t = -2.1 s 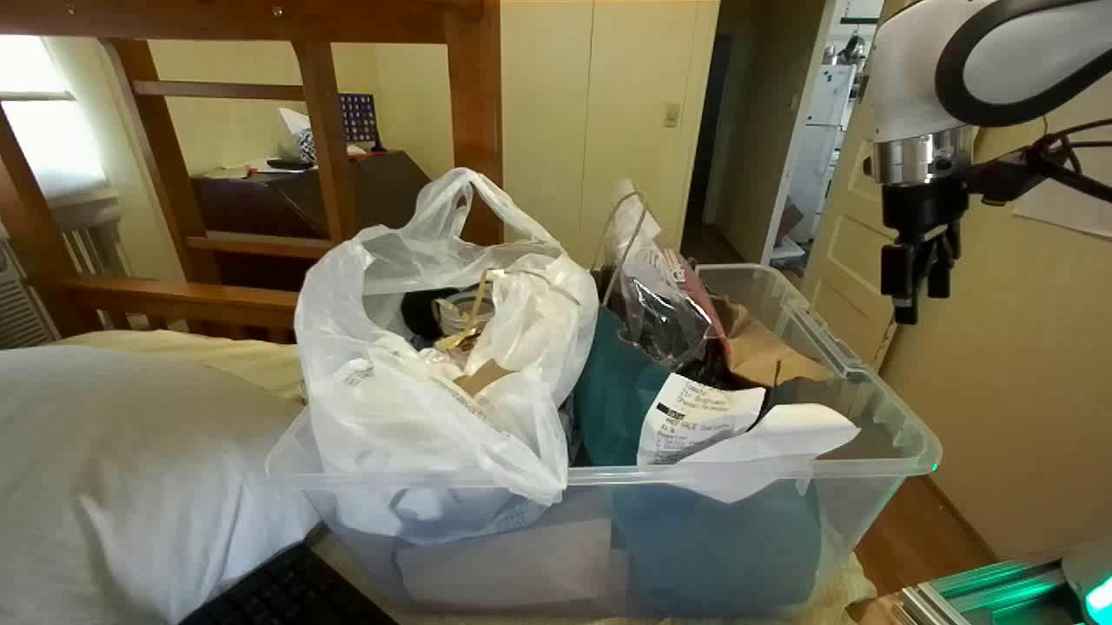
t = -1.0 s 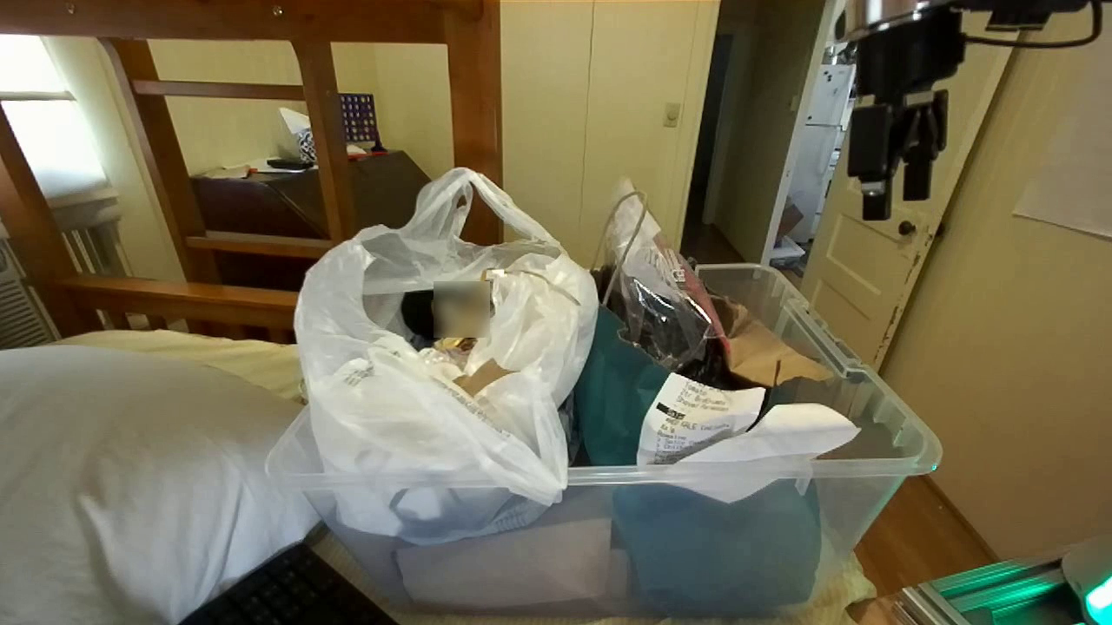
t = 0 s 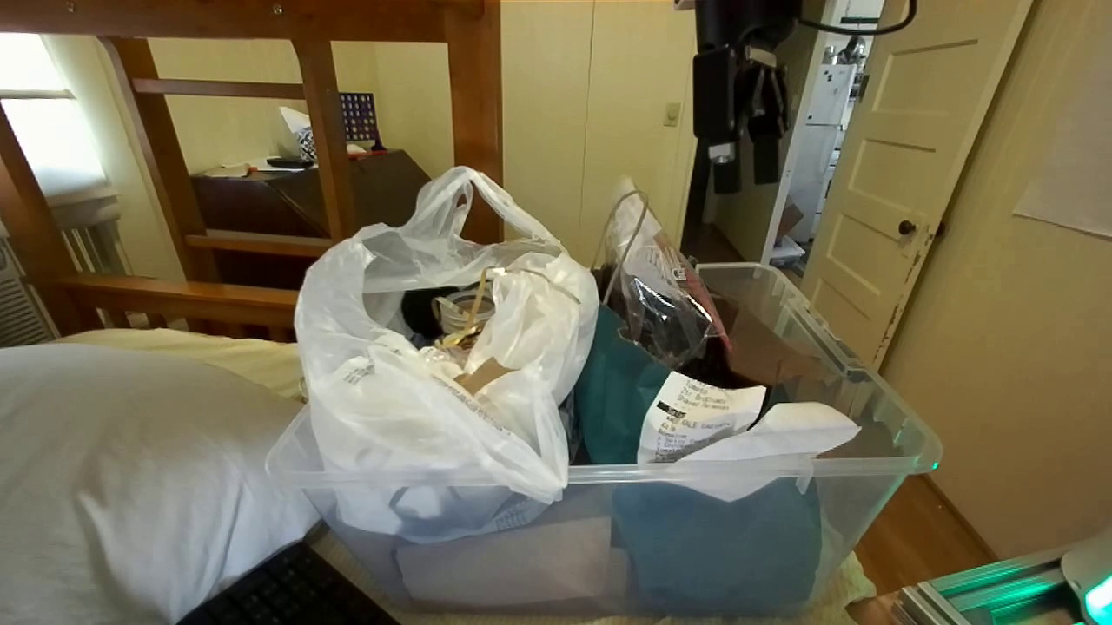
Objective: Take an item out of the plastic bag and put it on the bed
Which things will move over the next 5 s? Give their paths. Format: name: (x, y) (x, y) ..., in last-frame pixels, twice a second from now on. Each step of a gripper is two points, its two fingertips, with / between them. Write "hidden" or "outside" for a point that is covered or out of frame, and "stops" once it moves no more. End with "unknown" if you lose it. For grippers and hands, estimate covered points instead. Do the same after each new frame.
gripper: (765, 184)/(728, 194) (672, 187)/(627, 193) (533, 205)/(474, 201) (475, 221)/(406, 210) (478, 239)/(411, 233) (483, 271)/(421, 276) (444, 277)/(384, 285) (431, 299)/(375, 310) (431, 318)/(378, 332) (433, 322)/(385, 338) (438, 329)/(393, 346)

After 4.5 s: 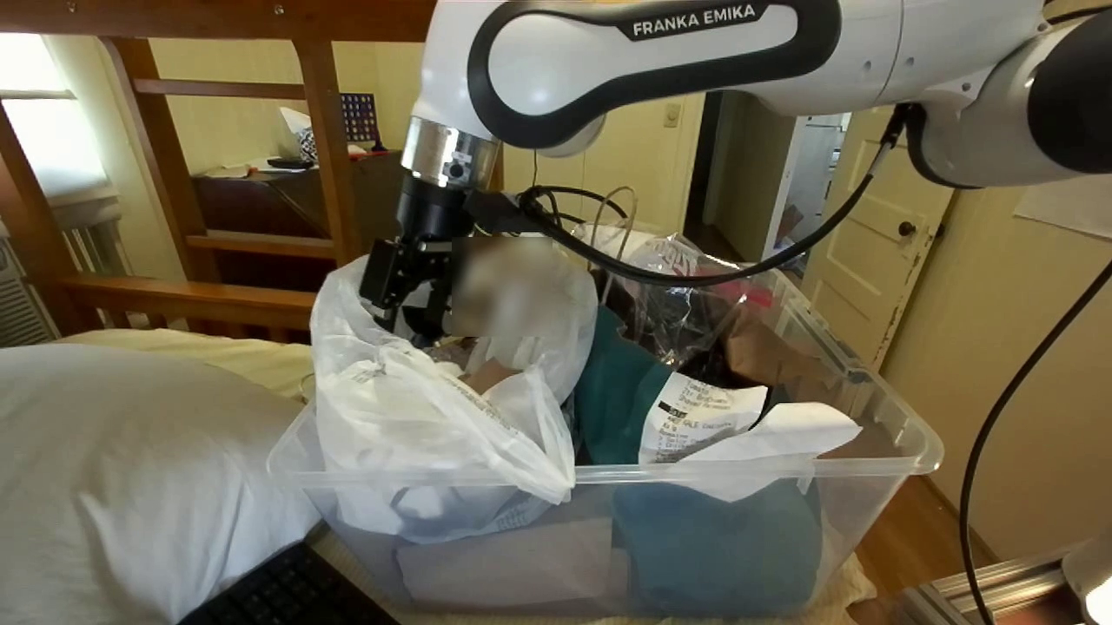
gripper: (433, 322)/(385, 338) (438, 327)/(392, 345) (432, 336)/(392, 355) (432, 337)/(395, 356) (428, 344)/(397, 364) (419, 352)/(399, 368) (415, 353)/(399, 366) (402, 343)/(395, 347) (385, 328)/(380, 330) (379, 297)/(374, 298) (415, 283)/(411, 284)

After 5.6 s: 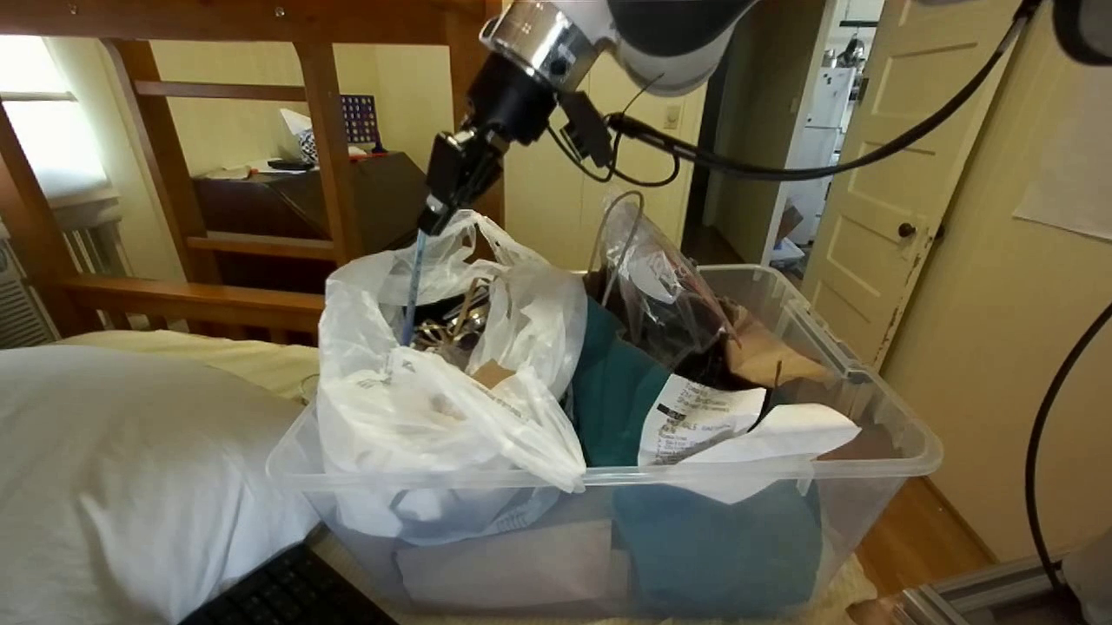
thin blue stick: (414, 288) (446, 182) (448, 142) (504, 205) (587, 314) (580, 344) (639, 427) (761, 534) (836, 615) (745, 605) hidden
gripper: (429, 231)/(424, 231) (464, 99)/(459, 97) (464, 32)/(459, 27) (497, 91)/(495, 83) (571, 196)/(571, 188) (573, 225)/(574, 217) (637, 308)/(635, 305) (772, 421)/(771, 423) (861, 536)/(864, 544) (752, 541)/(751, 549) (685, 536)/(686, 545)

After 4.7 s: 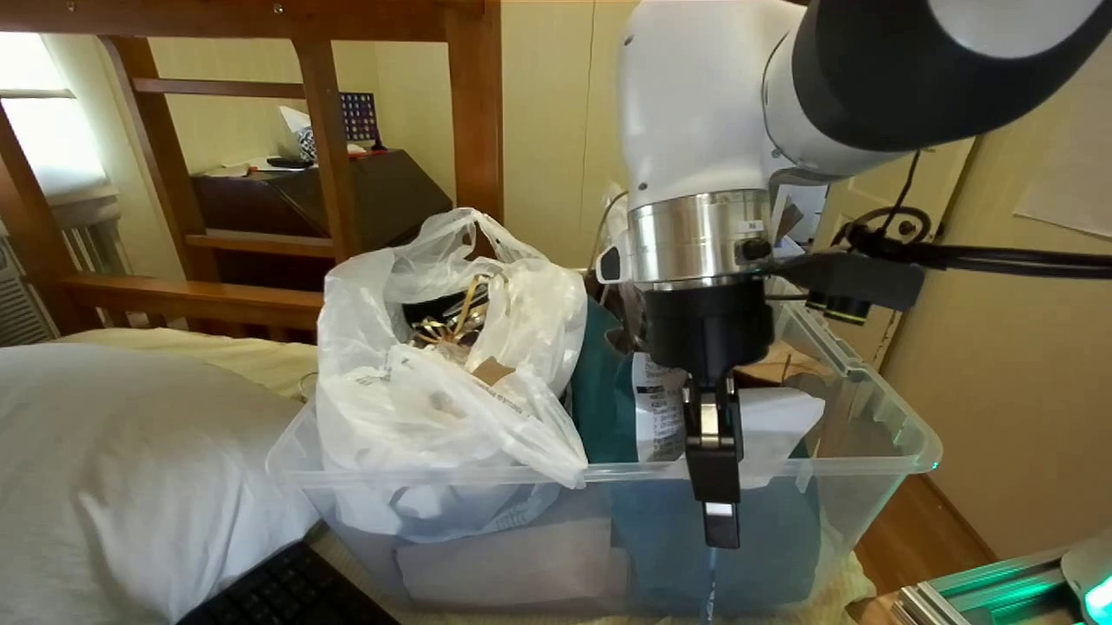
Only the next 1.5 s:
gripper: (723, 533)/(723, 541) (669, 530)/(671, 550) (625, 441)/(631, 490) (709, 183)/(701, 151)

